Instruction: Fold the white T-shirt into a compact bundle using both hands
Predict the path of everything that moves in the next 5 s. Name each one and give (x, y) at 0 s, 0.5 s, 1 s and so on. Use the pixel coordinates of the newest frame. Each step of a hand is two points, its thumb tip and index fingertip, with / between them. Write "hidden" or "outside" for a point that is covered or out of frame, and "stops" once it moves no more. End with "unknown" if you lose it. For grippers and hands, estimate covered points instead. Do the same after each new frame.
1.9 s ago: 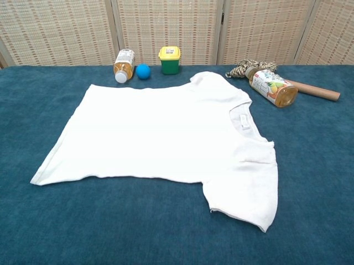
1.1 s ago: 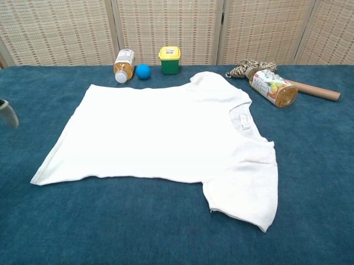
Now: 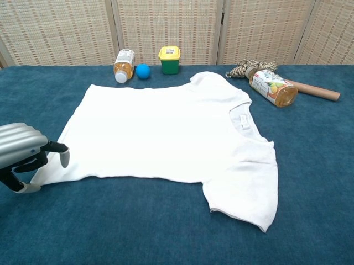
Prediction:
left robot hand: (40, 188)/(65, 167) (40, 186)/(62, 167) (47, 180)/(64, 166) (55, 171)/(65, 168) (58, 165)/(64, 167) (60, 163)/(65, 166) (55, 166)/(60, 168) (57, 167)/(62, 169) (57, 167)/(62, 170) (57, 167)/(62, 169) (52, 165)/(57, 166)
right robot hand: outside outside outside outside outside outside (300, 183)/(287, 164) (282, 189)/(271, 174) (271, 187)/(262, 175) (263, 181)/(258, 174) (265, 174)/(261, 170)

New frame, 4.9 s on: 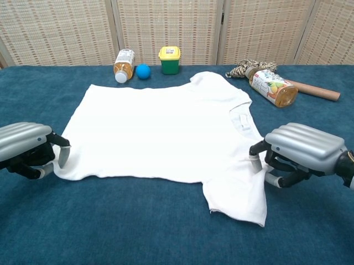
white T-shirt: (171, 138) (174, 140) (186, 152) (190, 175) (184, 198) (178, 201) (184, 190) (187, 188) (187, 185) (183, 181) (181, 179)
left robot hand: (56, 166)/(61, 168) (36, 161)/(43, 161) (0, 174)/(1, 172) (0, 196)/(0, 192) outside outside outside (45, 162)/(51, 164) (66, 153)/(72, 155) (69, 149)/(76, 150) (63, 150)/(81, 131)
right robot hand: (262, 175)/(258, 171) (276, 171)/(271, 166) (332, 179)/(325, 172) outside outside outside outside (346, 170)/(343, 165) (326, 160)/(319, 155) (308, 154)/(301, 150) (290, 147)/(284, 142)

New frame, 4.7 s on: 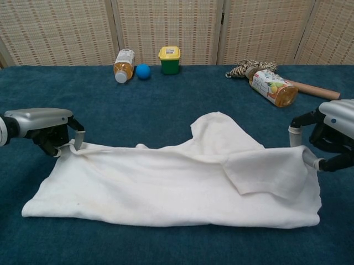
white T-shirt: (181, 180) (180, 179) (178, 177) (173, 177) (170, 178) stops
left robot hand: (69, 148)/(77, 149) (59, 152)/(83, 119) (43, 151)/(70, 107) (38, 151)/(65, 107) (31, 153)/(58, 108) (27, 153)/(55, 108) (26, 152)/(52, 107) (26, 150)/(51, 104) (23, 149)/(48, 103) (20, 147)/(44, 102) (14, 148)/(39, 102)
right robot hand: (303, 153)/(296, 149) (281, 142)/(275, 138) (276, 128)/(271, 122) (261, 128)/(256, 124) (249, 131)/(245, 127) (246, 137)/(235, 116) (248, 141)/(230, 102) (257, 149)/(236, 112) (260, 160)/(244, 142) (253, 158)/(246, 154) (232, 121)/(230, 116)

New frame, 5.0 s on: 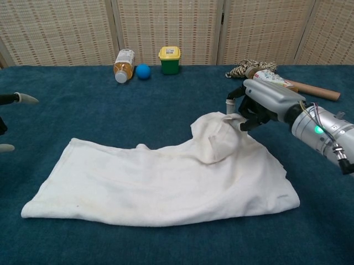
left robot hand: (14, 148)/(39, 102) (12, 149)/(36, 103) (9, 153)/(34, 107) (7, 154)/(32, 108) (4, 150)/(28, 103) (6, 146)/(31, 102) (19, 147)/(47, 111) (13, 151)/(41, 112) (0, 159)/(27, 116) (0, 158)/(28, 115) (0, 158)/(30, 116)
right robot hand: (232, 121)/(230, 116) (229, 115)/(229, 110) (223, 113)/(225, 108) (225, 118)/(221, 105) (224, 110)/(218, 93) (228, 102)/(221, 82) (241, 99)/(234, 84) (232, 121)/(223, 108) (221, 126)/(213, 114) (224, 125)/(221, 116) (235, 133)/(231, 122)

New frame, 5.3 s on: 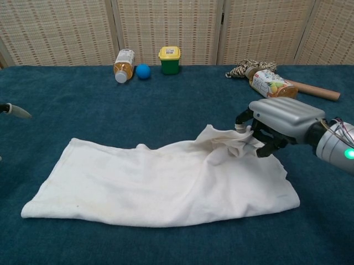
left robot hand: (1, 158)/(32, 117) (2, 159)/(33, 116) (8, 155)/(39, 119) (15, 151)/(46, 126) (33, 165)/(69, 143) (46, 173)/(82, 155) (55, 173)/(92, 157) (64, 173)/(86, 166) (68, 174)/(76, 171) (67, 172)/(68, 171) (58, 169)/(59, 168)
right robot hand: (248, 147)/(242, 135) (277, 173)/(259, 159) (296, 144)/(265, 113) (332, 98)/(299, 59) (353, 88)/(329, 41) (353, 88)/(345, 39) outside outside outside outside outside

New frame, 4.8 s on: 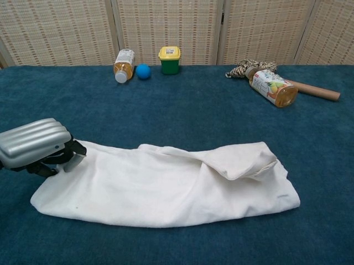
white T-shirt: (166, 183) (162, 182) (139, 181) (128, 180) (150, 177) (170, 179) (179, 180) (183, 181) (185, 181) (187, 179) (188, 179)
left robot hand: (66, 171)/(66, 171) (47, 166)/(48, 165) (20, 163)/(22, 161) (22, 158)/(23, 156) (88, 141)/(90, 140) (143, 144)/(147, 141) (182, 148)/(186, 144) (207, 155)/(211, 150) (216, 164)/(231, 146) (220, 167)/(253, 121) (222, 164)/(254, 115)

